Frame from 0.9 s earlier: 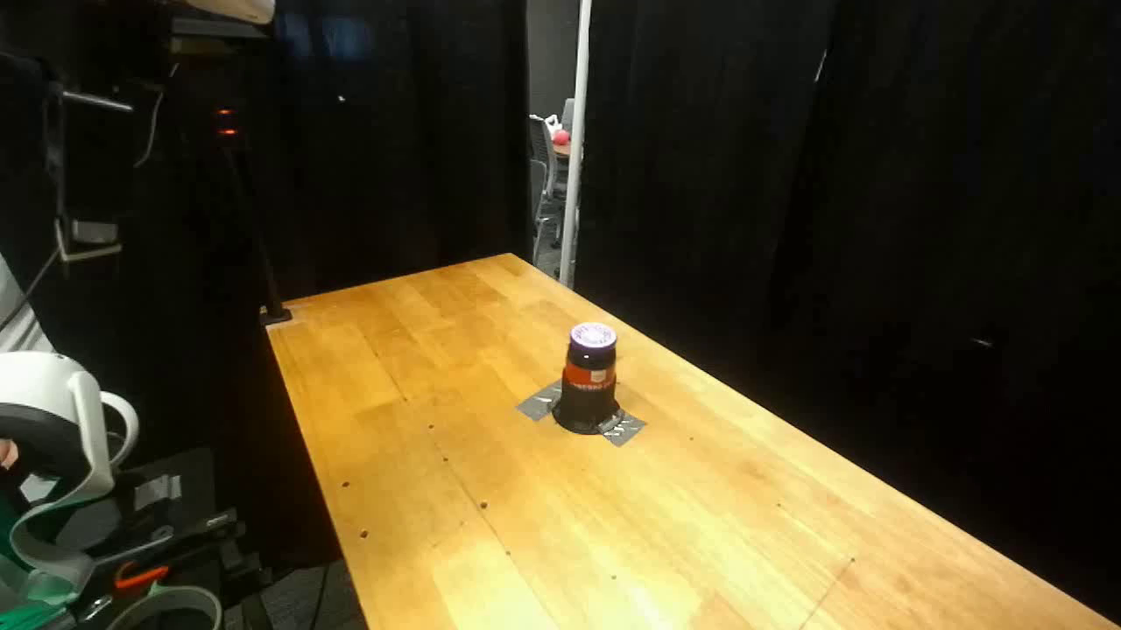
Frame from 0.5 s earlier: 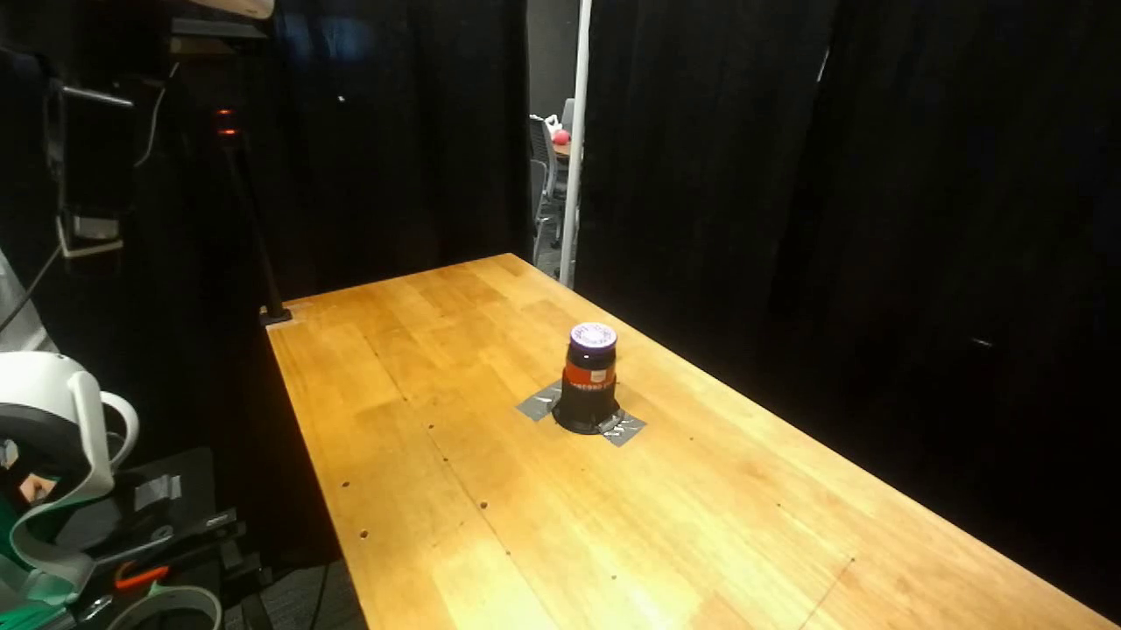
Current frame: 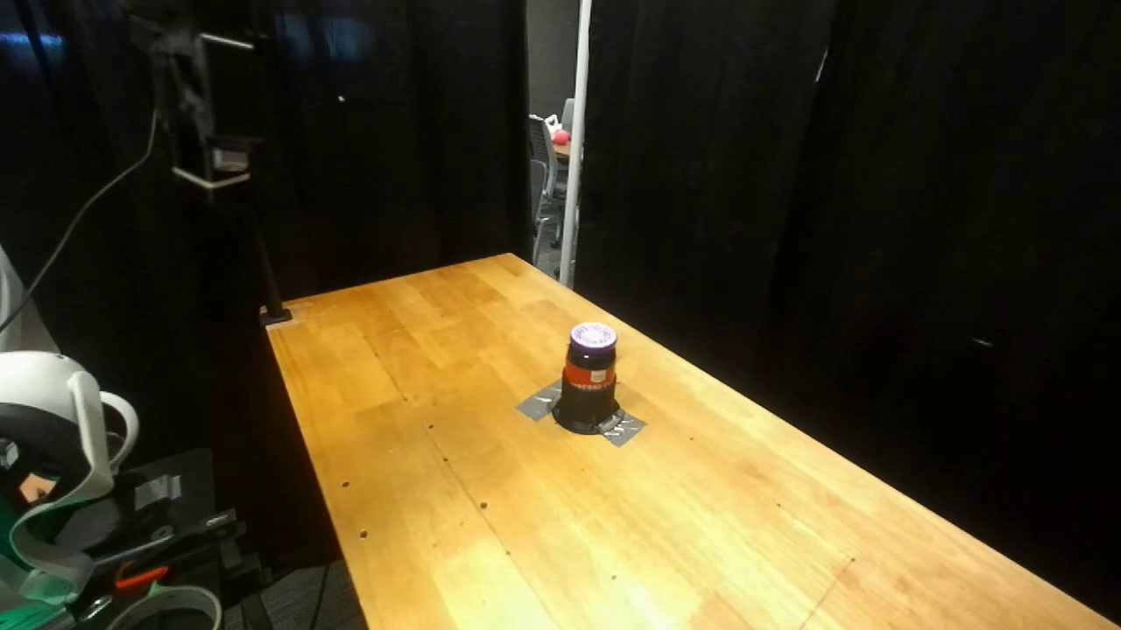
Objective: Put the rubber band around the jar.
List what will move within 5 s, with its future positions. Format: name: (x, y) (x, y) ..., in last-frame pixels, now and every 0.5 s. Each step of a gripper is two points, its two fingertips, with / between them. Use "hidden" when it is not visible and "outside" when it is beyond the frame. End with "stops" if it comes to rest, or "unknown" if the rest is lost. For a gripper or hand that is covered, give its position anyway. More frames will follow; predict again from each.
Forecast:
thin beige rubber band: (210, 175) (418, 170) (489, 213) (550, 260) (602, 303) (601, 319) (599, 334) (596, 347) (589, 351) (583, 354) (580, 356)
gripper: (233, 204)/(199, 186) (446, 183)/(400, 179) (566, 219)/(522, 211) (619, 279)/(576, 264) (627, 320)/(585, 303) (626, 347)/(586, 326) (628, 363)/(589, 340) (611, 365)/(572, 336) (586, 378)/(549, 346) (569, 388)/(543, 363) (543, 370)/(539, 364)

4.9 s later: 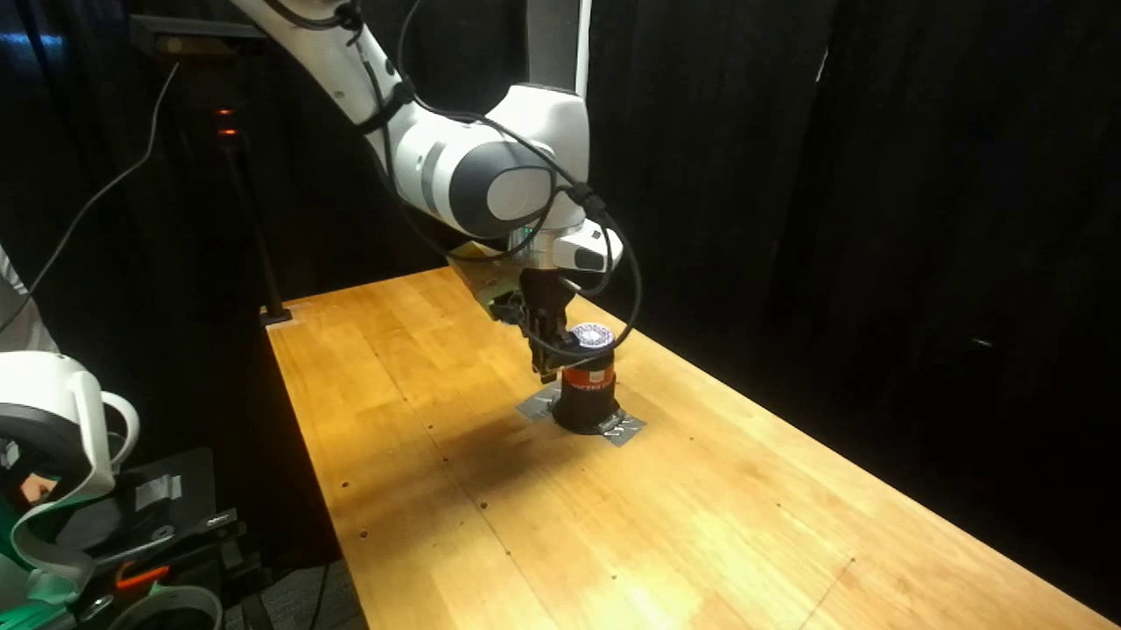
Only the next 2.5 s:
gripper: (548, 381)/(539, 369) (550, 355)/(548, 352) (600, 339)/(598, 336) (562, 342)/(561, 339) (549, 346)/(549, 343) (544, 329)/(544, 326)

